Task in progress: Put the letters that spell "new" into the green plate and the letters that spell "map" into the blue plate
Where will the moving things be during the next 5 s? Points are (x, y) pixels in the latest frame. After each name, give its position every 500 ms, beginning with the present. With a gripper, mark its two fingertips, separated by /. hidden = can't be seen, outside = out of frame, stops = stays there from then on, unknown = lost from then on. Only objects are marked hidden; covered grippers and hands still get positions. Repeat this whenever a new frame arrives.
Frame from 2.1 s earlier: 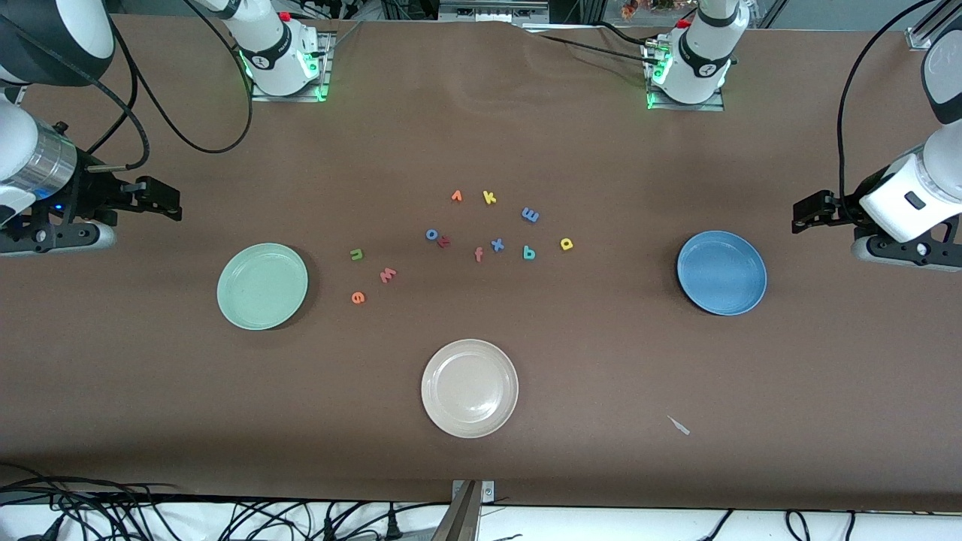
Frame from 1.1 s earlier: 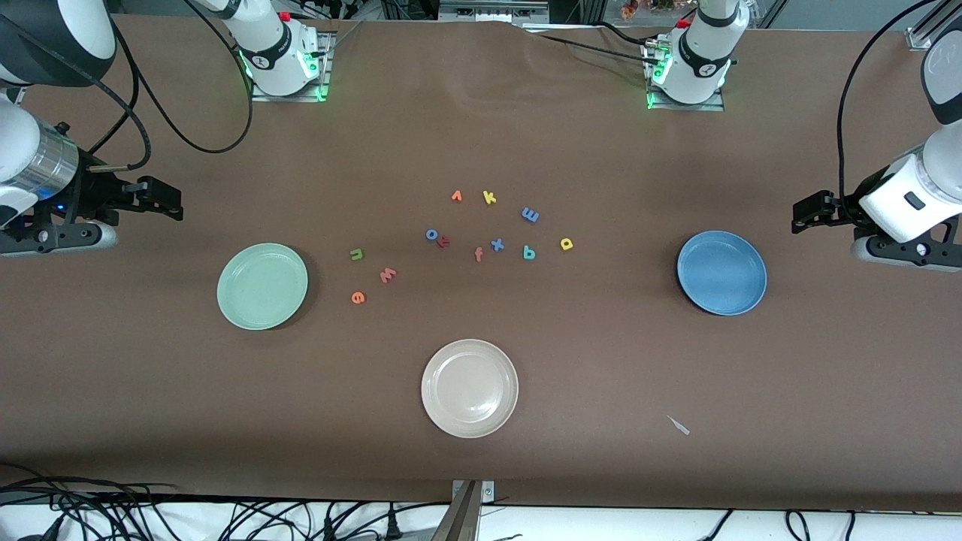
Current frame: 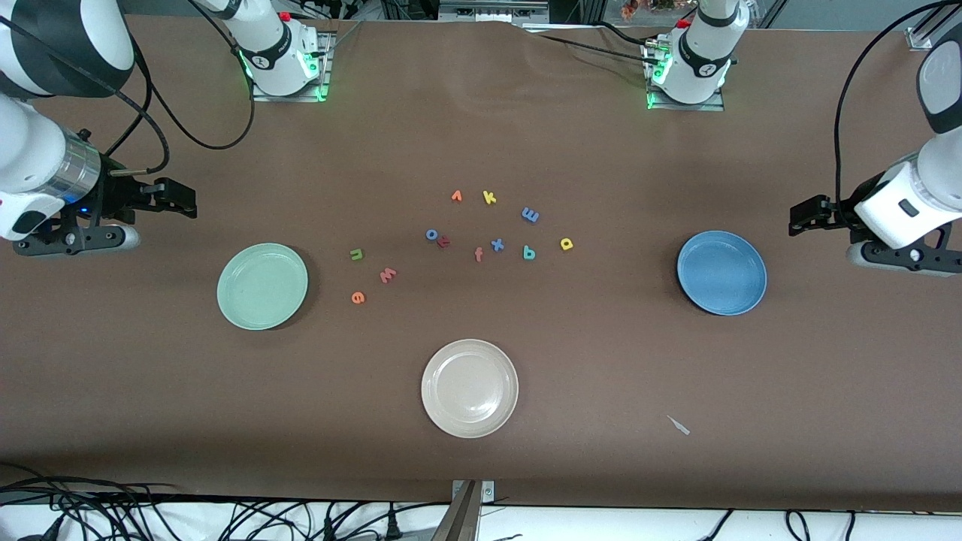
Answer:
robot's left gripper: (792, 230)/(849, 237) (757, 240)/(809, 245) (655, 237)/(703, 231) (571, 230)/(611, 224) (554, 234)/(591, 226) (541, 241)/(575, 235) (548, 243)/(575, 239) (555, 245)/(572, 243) (563, 246)/(574, 245) (622, 260)/(634, 260) (708, 274)/(720, 279)
robot's right gripper: (137, 219)/(193, 213) (161, 216)/(215, 208) (230, 242)/(278, 231) (286, 254)/(329, 247) (309, 259)/(350, 251) (324, 258)/(365, 251) (338, 268)/(375, 260) (338, 263)/(373, 255) (342, 262)/(370, 256) stops

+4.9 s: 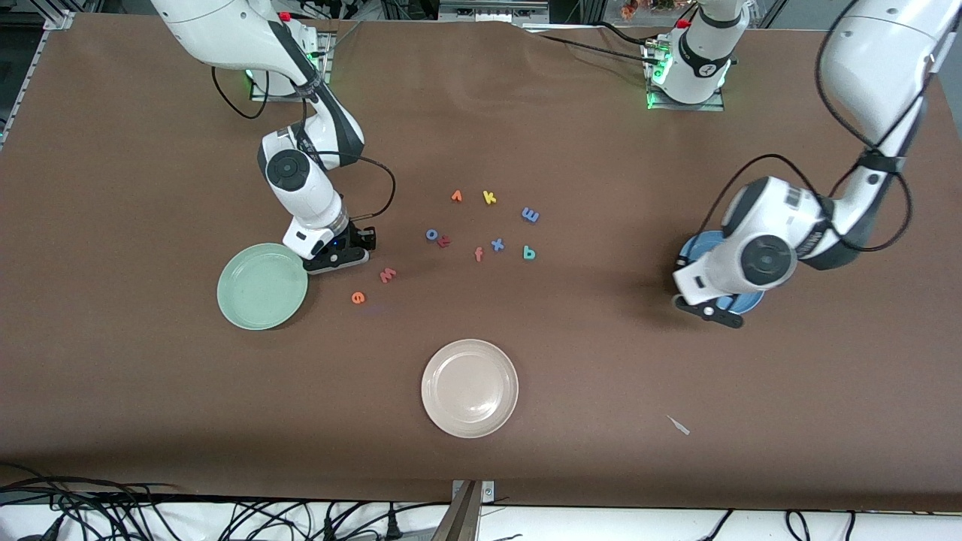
robot's left gripper: (692, 273)/(704, 277) (705, 269)/(727, 280) (625, 263)/(665, 273) (537, 248)/(577, 252) (514, 250)/(551, 249) (519, 256)/(545, 255) (526, 257)/(537, 256) (557, 267)/(568, 266) (643, 269)/(656, 272) (711, 274)/(722, 280) (704, 269)/(731, 281)
robot's right gripper: (347, 261)/(367, 256) (350, 261)/(362, 258) (348, 261)/(359, 259) (290, 272)/(302, 268) (257, 279)/(277, 270) (283, 286)/(307, 276) (337, 306)/(361, 298) (345, 312)/(368, 304) (348, 304)/(371, 296) (350, 302)/(368, 296) (351, 301)/(363, 298)

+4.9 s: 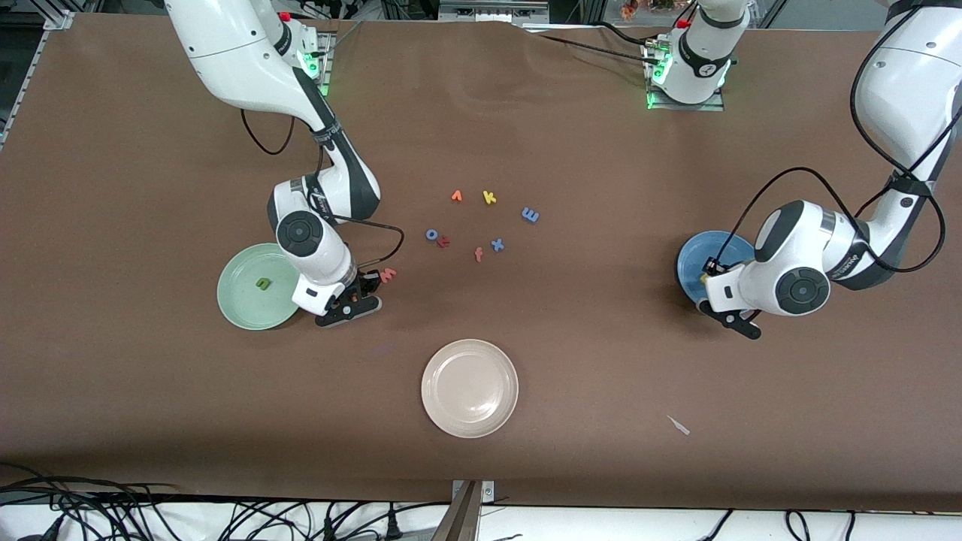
robot's left gripper: (711, 270)/(732, 281) (659, 265)/(699, 269) (591, 252)/(627, 241) (544, 230)/(573, 207) (524, 232)/(546, 205) (521, 231)/(540, 207) (524, 226)/(530, 217) (526, 226)/(533, 219) (560, 242)/(569, 236) (629, 262)/(641, 261) (691, 274)/(703, 276)
robot's right gripper: (354, 301)/(365, 297) (297, 300)/(309, 295) (257, 293)/(271, 287) (270, 290)/(293, 281) (336, 281)/(364, 274) (365, 277)/(396, 268) stops

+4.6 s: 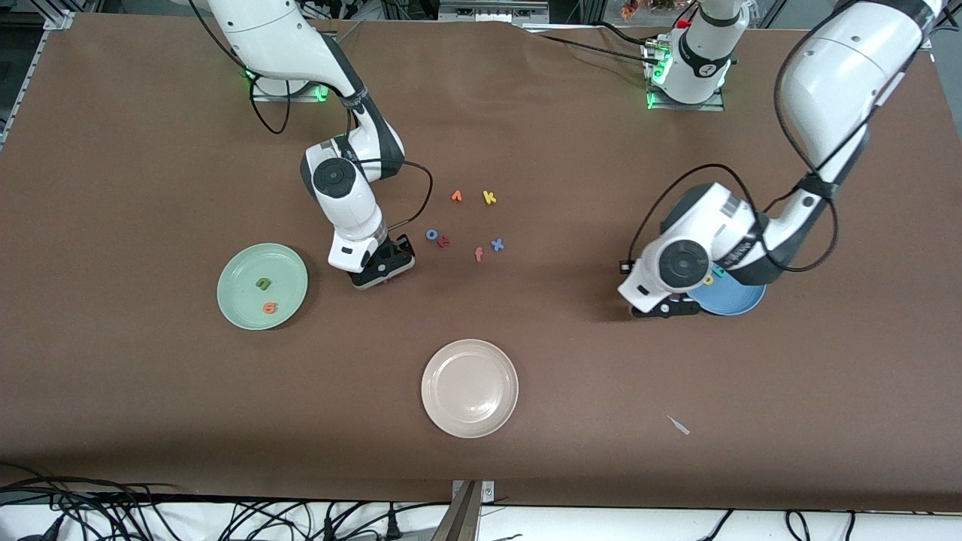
red letter w: (388, 277) (388, 277) (388, 277) (388, 277) (388, 277) hidden hidden hidden hidden hidden (283, 277)
robot's left gripper: (643, 265)/(655, 264) (702, 275)/(713, 279) (721, 273)/(749, 283) (747, 270)/(791, 281) (775, 266)/(822, 270) (806, 239)/(865, 243) (800, 214)/(861, 220) (804, 208)/(865, 214) (807, 212)/(868, 218) stops
robot's right gripper: (373, 282)/(404, 268) (371, 281)/(401, 267) (374, 280)/(399, 268) (377, 280)/(397, 270) (379, 279)/(396, 271) (380, 279)/(395, 273) (337, 287)/(352, 279) (246, 291)/(262, 283) (255, 284)/(270, 276) (254, 283)/(277, 272) (244, 288)/(282, 269)

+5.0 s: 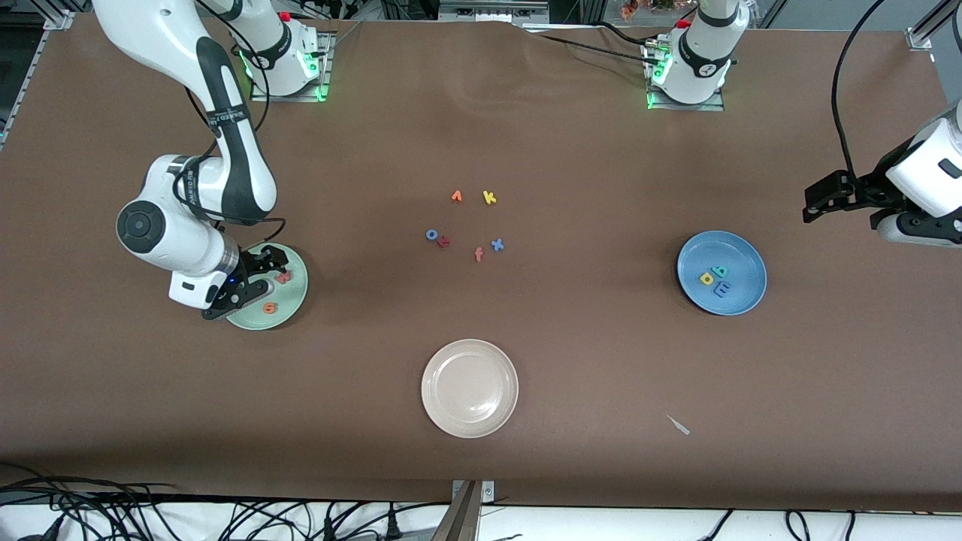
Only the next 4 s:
robot's right gripper: (244, 289)/(282, 270) (238, 294)/(280, 277) (211, 285)/(259, 271) (211, 274)/(263, 259) (164, 257)/(220, 243) (149, 224)/(205, 213) (147, 218)/(203, 207) (133, 215)/(189, 207) (130, 215)/(187, 205)

